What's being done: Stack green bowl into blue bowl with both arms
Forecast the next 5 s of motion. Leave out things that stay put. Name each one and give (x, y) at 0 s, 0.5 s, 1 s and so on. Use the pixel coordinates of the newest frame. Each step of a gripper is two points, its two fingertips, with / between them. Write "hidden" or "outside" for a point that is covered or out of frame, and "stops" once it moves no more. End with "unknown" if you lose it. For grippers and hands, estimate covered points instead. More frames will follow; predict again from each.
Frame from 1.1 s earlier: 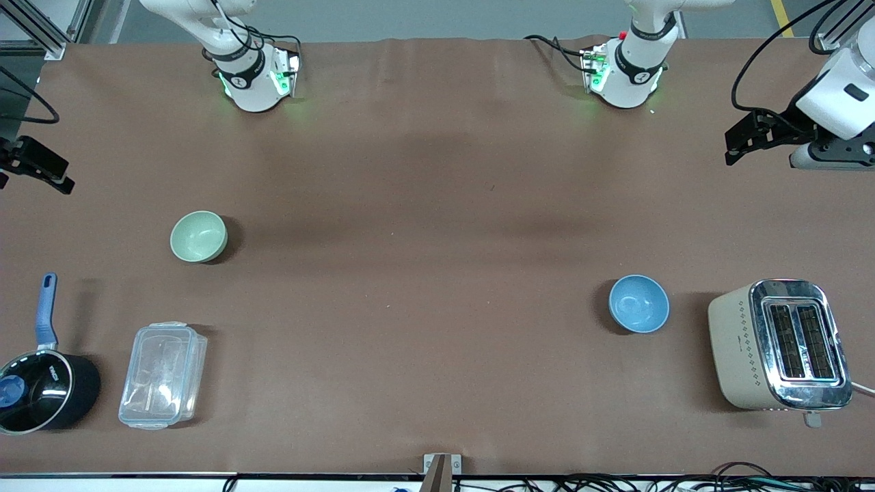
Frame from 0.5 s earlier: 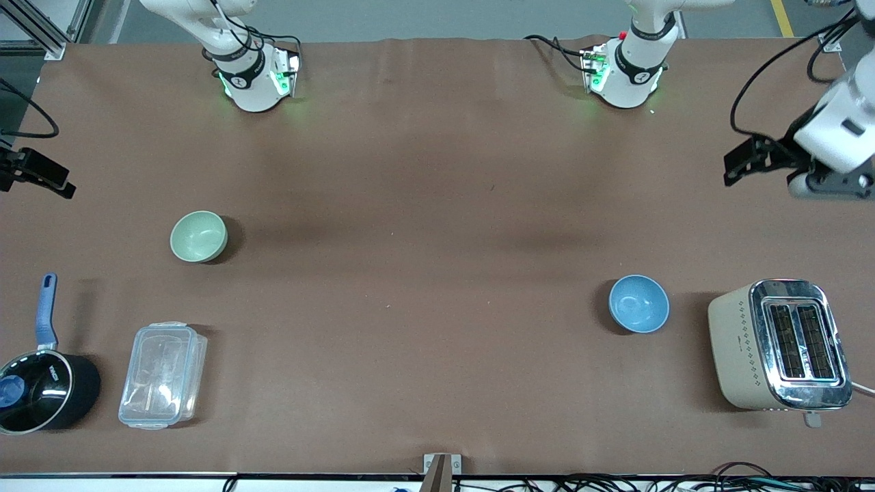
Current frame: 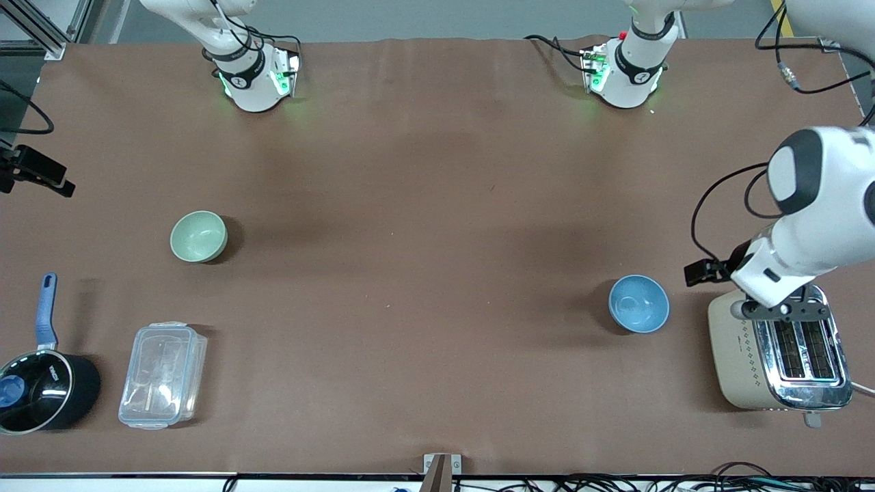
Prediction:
green bowl: (198, 236) (198, 236) (198, 236) (198, 236) (198, 236) (196, 235) (194, 234) (230, 232) (294, 230) (349, 228) (378, 234)
blue bowl: (638, 303) (638, 303) (638, 303) (624, 304) (596, 306) (525, 287) (441, 263) (407, 253) stops
robot's left gripper: (690, 281)/(737, 282) (662, 302)/(702, 300) (648, 304)/(675, 303) (657, 306)/(659, 306) (638, 313)/(639, 313) (529, 278)/(531, 278) (448, 251)/(450, 251) (427, 248)/(429, 248) (418, 253)/(439, 250) (483, 283)/(525, 273) (638, 295)/(687, 282)
robot's right gripper: (14, 188)/(70, 192) (14, 193)/(68, 196) (69, 231)/(110, 233) (123, 238)/(156, 239) (153, 241)/(177, 239) (174, 237)/(187, 235) (181, 234)/(182, 234) (192, 232)/(193, 232) (256, 233)/(258, 233) (333, 222)/(335, 222) (352, 233)/(353, 233)

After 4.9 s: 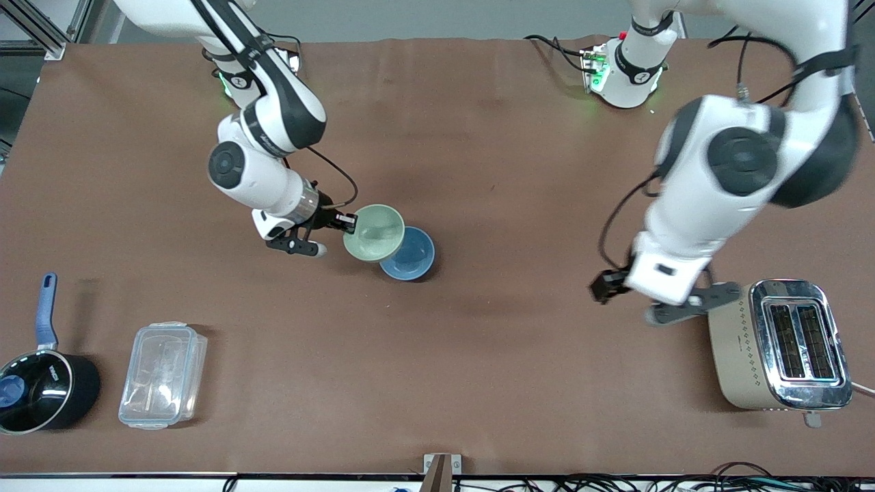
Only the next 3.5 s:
green bowl: (373, 232) (398, 241) (401, 246) stops
robot's left gripper: (607, 298)/(654, 284) (733, 241)/(789, 236) (729, 184)/(788, 183) (724, 166)/(783, 164) (731, 166)/(790, 165) (725, 167)/(784, 166) stops
robot's right gripper: (350, 229)/(352, 230) (373, 235)/(375, 235) (381, 241)/(382, 242) (380, 241)/(383, 242) (375, 236)/(399, 244) (288, 229)/(328, 238) (141, 238)/(187, 243) (43, 207)/(98, 209)

